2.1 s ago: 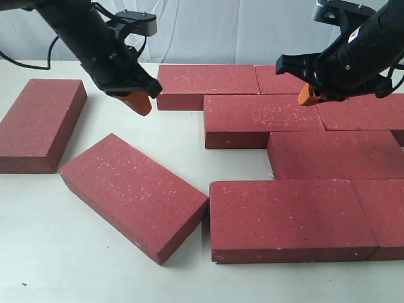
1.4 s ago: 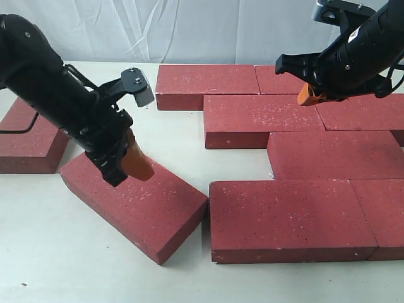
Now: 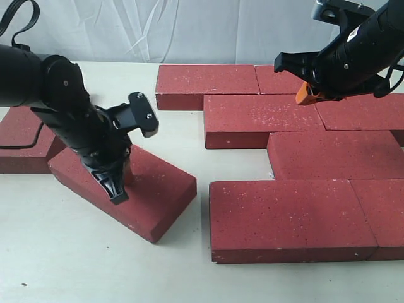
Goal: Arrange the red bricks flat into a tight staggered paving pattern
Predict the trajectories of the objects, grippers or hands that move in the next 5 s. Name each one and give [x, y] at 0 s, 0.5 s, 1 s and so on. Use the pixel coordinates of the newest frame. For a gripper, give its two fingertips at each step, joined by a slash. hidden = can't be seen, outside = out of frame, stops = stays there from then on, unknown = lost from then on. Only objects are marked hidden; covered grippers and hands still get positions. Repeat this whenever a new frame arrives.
red brick: [122, 181] [114, 170] [114, 170] [114, 170] [119, 168] [128, 163] [130, 161] stops
robot's left gripper: [131, 182]/[131, 183] [133, 158]/[133, 158] [134, 154]/[134, 154] [145, 173]/[145, 173] [166, 182]/[166, 182] [177, 168]/[178, 168] [182, 165]/[182, 165] [187, 157]/[187, 158] [146, 125]/[146, 125] [73, 134]/[74, 134] [64, 133]/[64, 133]

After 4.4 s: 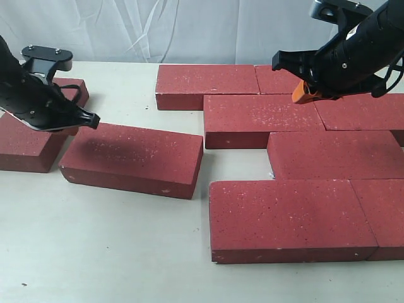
red brick: [133, 160] [133, 160] [133, 160] [136, 160] [140, 161] [142, 163] [151, 163] [159, 164] [174, 165] [195, 165] [211, 165]
robot's left gripper: [79, 133]/[79, 133] [64, 133]/[64, 133] [69, 148]/[69, 148] [76, 155]/[77, 155] [78, 168]/[78, 168] [77, 177]/[77, 177] [83, 177]/[83, 177] [96, 177]/[96, 177] [98, 172]/[99, 172] [133, 177]/[133, 177] [150, 178]/[151, 178]

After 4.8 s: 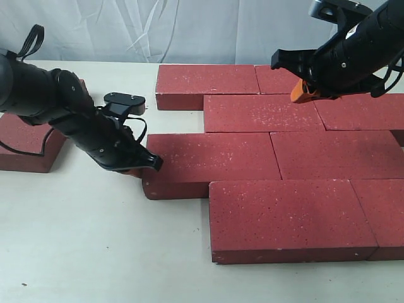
red brick: [36, 123] [36, 123] [36, 123] [36, 123] [36, 123] [45, 130] [60, 142] [71, 151] [71, 151] [65, 160] [60, 171]
robot's left gripper: [149, 179]/[149, 179] [145, 180]/[145, 180] [83, 127]/[83, 127] [44, 118]/[44, 118] [41, 123]/[41, 123] [70, 135]/[70, 135] [74, 157]/[74, 157] [81, 119]/[81, 119] [77, 136]/[77, 136] [72, 161]/[72, 161] [71, 158]/[71, 158]

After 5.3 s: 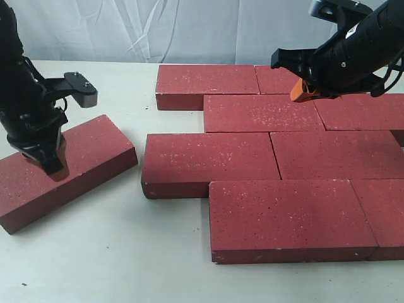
red brick: [60, 171] [59, 171] [61, 165] [67, 152] [71, 143] [73, 138] [76, 132] [80, 126] [82, 123] [84, 121] [85, 120]
robot's left gripper: [65, 179]/[65, 179] [42, 219]/[42, 220] [29, 204]/[29, 204] [40, 171]/[40, 171] [59, 175]/[59, 176] [65, 167]/[65, 167] [77, 156]/[77, 156] [75, 147]/[75, 147] [78, 149]/[78, 149] [82, 145]/[82, 145] [83, 126]/[83, 126]

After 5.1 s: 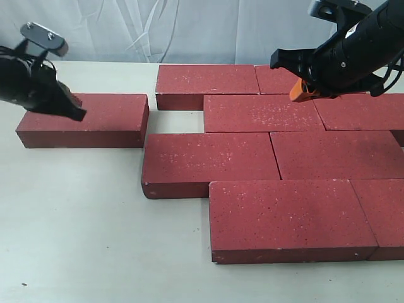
red brick: [85, 120] [85, 120] [85, 120] [90, 120] [109, 121] [134, 121] [142, 122] stops
robot's left gripper: [83, 107]/[83, 107] [8, 94]/[9, 94] [22, 112]/[22, 112] [39, 115]/[39, 115] [59, 114]/[59, 114] [82, 115]/[83, 115] [91, 116]/[91, 116] [73, 114]/[73, 114] [59, 103]/[59, 103] [46, 102]/[47, 101] [52, 115]/[53, 115]
robot's right gripper: [292, 97]/[292, 97] [292, 97]/[292, 97] [292, 96]/[292, 96] [290, 103]/[290, 103] [287, 110]/[287, 110] [287, 110]/[287, 110] [287, 110]/[287, 110] [287, 110]/[287, 110] [287, 110]/[287, 110] [295, 128]/[295, 128] [305, 133]/[305, 133]

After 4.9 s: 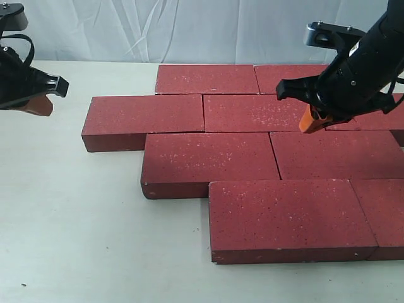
robot's left gripper: [51, 112]/[51, 112] [42, 130]/[42, 130] [38, 136]/[38, 136] [37, 117]/[37, 117] [34, 106]/[34, 106] stops
robot's right gripper: [301, 130]/[301, 130] [327, 143]/[327, 143] [351, 129]/[351, 129] outside outside outside outside outside outside outside outside

